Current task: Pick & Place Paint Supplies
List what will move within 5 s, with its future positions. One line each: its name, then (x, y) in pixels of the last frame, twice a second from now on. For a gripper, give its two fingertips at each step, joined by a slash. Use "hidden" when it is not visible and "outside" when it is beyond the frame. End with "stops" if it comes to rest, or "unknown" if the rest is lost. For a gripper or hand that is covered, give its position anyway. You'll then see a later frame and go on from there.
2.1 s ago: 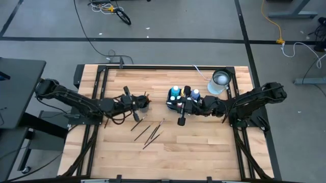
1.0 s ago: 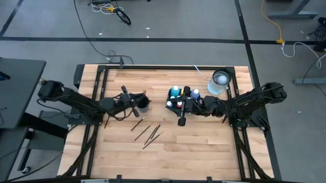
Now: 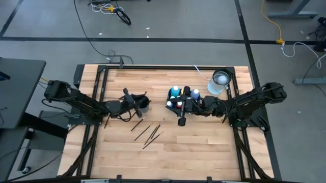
robot's left gripper: (145, 95)/(147, 97) (145, 94)/(147, 98) (143, 94)/(145, 98) (138, 98)/(141, 103) (139, 105)/(141, 110) (139, 115)/(141, 121) (140, 116)/(141, 122) (140, 116)/(141, 122) (140, 113)/(142, 119) stops

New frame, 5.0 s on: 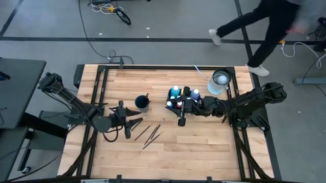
robot's left gripper: (141, 113)/(143, 118) (142, 112)/(144, 118) (142, 112)/(144, 118) (140, 121)/(141, 126) (134, 124)/(136, 129) (131, 118)/(133, 122) (115, 111)/(119, 114) (111, 108)/(115, 110) (110, 109)/(115, 111) (110, 109)/(114, 110) (112, 111)/(114, 111)
robot's right gripper: (165, 106)/(167, 100) (165, 105)/(166, 98) (165, 105)/(166, 98) (165, 105)/(166, 98) (165, 105)/(166, 99) (165, 113)/(165, 107) stops

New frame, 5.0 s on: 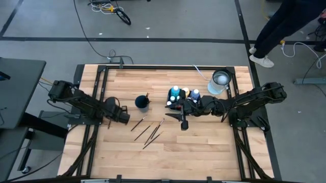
dark-handled paintbrush: (111, 118) (118, 116) (123, 115) (123, 112) (123, 111) (124, 110) (125, 109) (127, 105) (134, 102) (141, 99) (143, 100)
robot's left gripper: (112, 111)/(114, 111) (119, 109)/(119, 109) (126, 108)/(126, 108) (128, 107)/(128, 107) (130, 105)/(130, 105) (131, 104)/(131, 104) (132, 103)/(132, 103) (132, 97)/(132, 97) (138, 89)/(138, 89) (144, 89)/(144, 89) (146, 93)/(147, 93)

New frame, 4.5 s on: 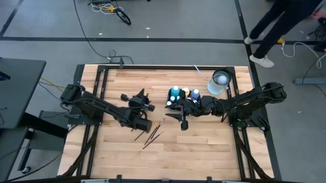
robot's left gripper: (144, 89)/(144, 89) (146, 93)/(147, 93) (145, 93)/(147, 94) (145, 93)/(147, 95) (133, 95)/(135, 97) (131, 112)/(133, 114) (137, 142)/(136, 145) (134, 131)/(133, 134) (132, 126)/(131, 129) (133, 123)/(132, 125) (133, 122)/(132, 125)
robot's right gripper: (165, 114)/(165, 107) (165, 114)/(165, 107) (165, 114)/(165, 107) (165, 114)/(165, 107) (165, 114)/(165, 107) (165, 114)/(165, 107) (165, 114)/(165, 107) (165, 114)/(165, 107) (166, 116)/(165, 110) (164, 137)/(162, 131) (160, 150)/(157, 144)

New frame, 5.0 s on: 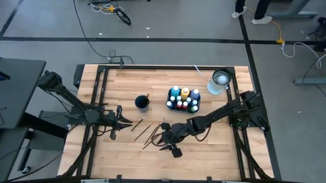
dark-handled paintbrush: (153, 140) (156, 137) (158, 134) (157, 131) (157, 126) (153, 113) (151, 109) (148, 106) (146, 103) stops
robot's left gripper: (133, 122)/(132, 125) (133, 122)/(132, 125) (133, 123)/(132, 125) (133, 123)/(132, 125) (133, 123)/(132, 125) (132, 111)/(132, 113) (132, 112)/(132, 114) (132, 112)/(132, 115) (132, 113)/(132, 116) stops
robot's right gripper: (160, 150)/(157, 144) (161, 140)/(160, 135) (162, 135)/(161, 130) (163, 133)/(163, 131) (163, 127)/(163, 126) (158, 110)/(158, 110) (153, 93)/(153, 93) (150, 95)/(150, 96) (147, 99)/(146, 99) (147, 98)/(145, 98) (153, 99)/(152, 97)

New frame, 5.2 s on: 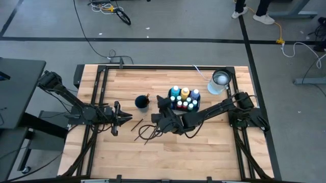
robot's right gripper: (158, 97)/(157, 95) (162, 109)/(162, 106) (166, 119)/(166, 115) (163, 138)/(162, 134) (165, 136)/(164, 132) (163, 133)/(162, 127) (161, 130)/(160, 124) (160, 127)/(158, 121) (160, 127)/(159, 122) stops

